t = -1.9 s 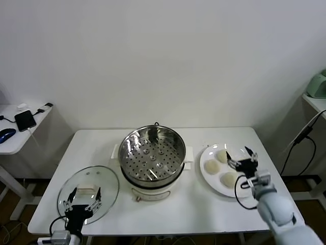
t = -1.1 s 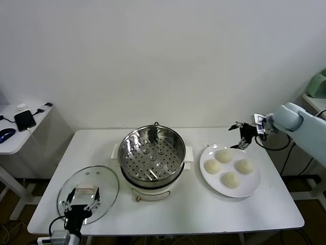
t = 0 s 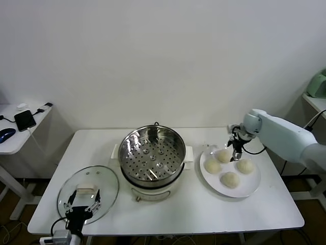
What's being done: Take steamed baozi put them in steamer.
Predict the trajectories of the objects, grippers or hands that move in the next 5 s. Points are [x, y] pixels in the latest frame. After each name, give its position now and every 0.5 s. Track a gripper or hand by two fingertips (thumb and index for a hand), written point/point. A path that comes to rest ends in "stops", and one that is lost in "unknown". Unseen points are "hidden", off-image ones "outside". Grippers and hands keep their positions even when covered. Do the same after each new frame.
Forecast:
white baozi: [224, 156] [223, 156] [223, 151] [206, 133] [173, 125] [158, 140] [155, 143] stops
robot's left gripper: [76, 191]/[99, 189] [76, 190]/[99, 189] [77, 190]/[99, 189] [78, 188]/[101, 188] [77, 187]/[100, 186] [76, 186]/[99, 185] [75, 186]/[99, 185] [76, 185]/[99, 184] [79, 184]/[103, 184] [77, 185]/[101, 184] [75, 187]/[98, 186]
robot's right gripper: [230, 147]/[231, 162] [227, 149]/[228, 164] [226, 149]/[227, 160] [210, 119]/[215, 132] [163, 120]/[177, 130] [151, 137]/[166, 140] [148, 140]/[163, 143] [145, 138]/[162, 142] [168, 117]/[186, 127] [223, 131]/[232, 149] [223, 156]/[227, 173]

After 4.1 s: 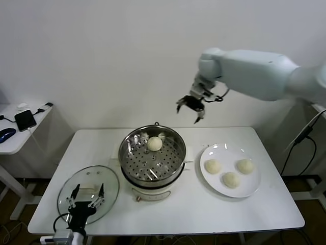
white baozi: [212, 166] [212, 166] [212, 166] [212, 166] [206, 157] [193, 136] [174, 124] [140, 145] [136, 156] stops
robot's right gripper: [182, 112]/[198, 124] [225, 139]/[234, 157] [220, 157]/[224, 174] [215, 158]/[217, 174] [214, 159]/[215, 173] [217, 138]/[219, 151] [171, 116]/[172, 131] [142, 140]/[141, 155] [137, 149]/[137, 164] [141, 144]/[142, 163] [195, 129]/[199, 147]

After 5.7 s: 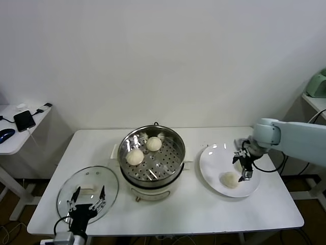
white baozi: [231, 180] [231, 180] [231, 177] [220, 173] [193, 171] [166, 169] [150, 168] [149, 170] [148, 171] stops
robot's right gripper: [235, 164]/[240, 182] [233, 170]/[236, 188] [231, 172]/[234, 188] [227, 154]/[231, 168] [180, 122]/[190, 135] [146, 152]/[163, 158] [141, 170]/[158, 173] [139, 168]/[160, 171] [166, 133]/[184, 144] [230, 135]/[239, 152] [246, 153]/[252, 170]

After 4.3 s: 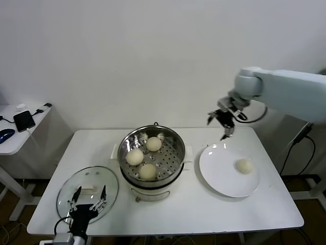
white baozi: [245, 166] [245, 166] [244, 166] [243, 162] [242, 156] [200, 135] [170, 141] [168, 152] [167, 157] stops
robot's left gripper: [81, 187]/[104, 185] [80, 191]/[104, 190] [81, 193]/[104, 192] [82, 193]/[105, 192] [82, 191]/[105, 190] [84, 189]/[107, 188] [85, 188]/[108, 187] [85, 188]/[108, 187] [85, 189]/[108, 188] [83, 186]/[106, 185] [78, 181]/[102, 180]
robot's right gripper: [211, 126]/[222, 142] [243, 148]/[250, 165] [245, 157]/[250, 173] [244, 159]/[248, 174] [241, 151]/[244, 164] [203, 121]/[205, 135] [171, 135]/[173, 150] [168, 148]/[171, 162] [166, 146]/[170, 164] [165, 109]/[162, 127] [205, 92]/[191, 104]

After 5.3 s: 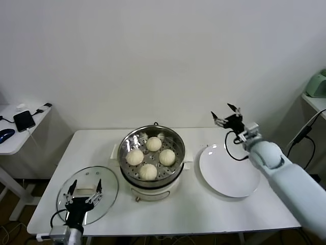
glass lid with white handle: [88, 195] [88, 195] [88, 195] [88, 195] [88, 195] [88, 195] [84, 187] [76, 173] [75, 158] [114, 149] [144, 149]
robot's left gripper: [76, 180]/[100, 179] [59, 176]/[85, 177] [58, 183]/[77, 190] [73, 186]/[83, 196] [77, 180]/[84, 189] [80, 180]/[84, 187] [82, 183]/[83, 184] [71, 171]/[72, 172] [62, 142]/[64, 144] [109, 128]/[109, 130] [140, 130]/[141, 131]
robot's right gripper: [229, 106]/[212, 114] [240, 143]/[222, 146] [239, 171]/[220, 172] [241, 177]/[222, 178] [243, 180]/[223, 181] [242, 182]/[223, 182] [240, 183]/[221, 183] [242, 182]/[222, 182] [243, 182]/[223, 183] [240, 182]/[220, 183] [241, 183]/[221, 185]

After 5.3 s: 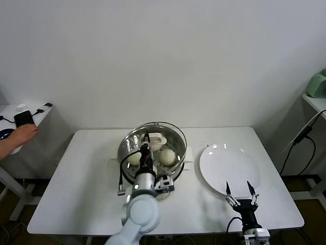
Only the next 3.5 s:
white charging cable: [40, 148] [36, 155] [35, 160] [32, 166] hidden hidden hidden hidden
human hand: [28, 126]/[36, 127] [28, 130]/[33, 132] [22, 136]/[32, 136] [19, 136]/[34, 134] [24, 128]/[36, 128] outside outside outside
robot's left gripper: [147, 132]/[147, 133] [147, 135]/[147, 137] [146, 135]/[147, 138] [147, 131]/[151, 144] [141, 122]/[157, 136] [99, 133]/[122, 139] [80, 160]/[102, 161] [81, 176]/[101, 176]

